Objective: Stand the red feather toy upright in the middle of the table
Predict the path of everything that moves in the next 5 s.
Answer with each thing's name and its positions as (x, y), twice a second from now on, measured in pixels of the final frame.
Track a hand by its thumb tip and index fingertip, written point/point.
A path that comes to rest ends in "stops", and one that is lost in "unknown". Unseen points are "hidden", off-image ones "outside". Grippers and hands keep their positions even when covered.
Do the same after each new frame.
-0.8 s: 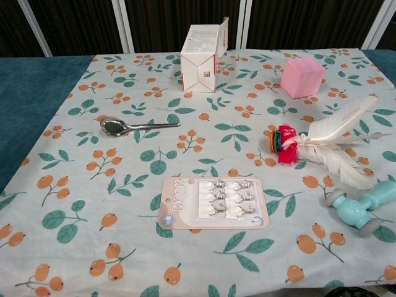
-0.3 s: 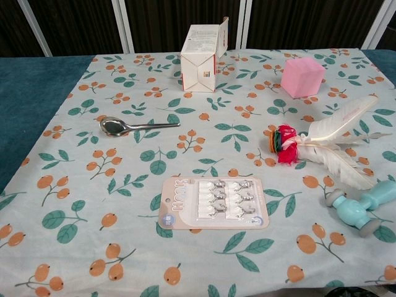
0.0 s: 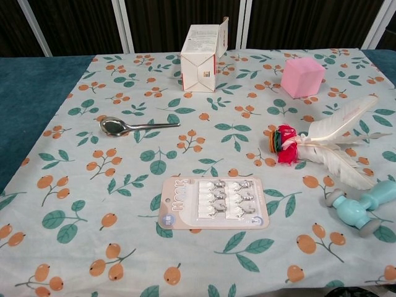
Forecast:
red and white feather shuttlecock: (325, 142) (325, 142) (325, 142) (325, 142) (325, 142) (325, 142) (324, 141) (315, 134) (301, 116) (278, 106) (262, 104)
five-fingered robot hand: outside outside (389, 118)/(372, 87) (382, 137)/(367, 107) (372, 147)/(364, 125) (365, 143)/(364, 131) (359, 137)/(360, 130) (341, 122)/(343, 114) (304, 96)/(304, 83) (261, 91)/(249, 66) (253, 77)/(229, 30)

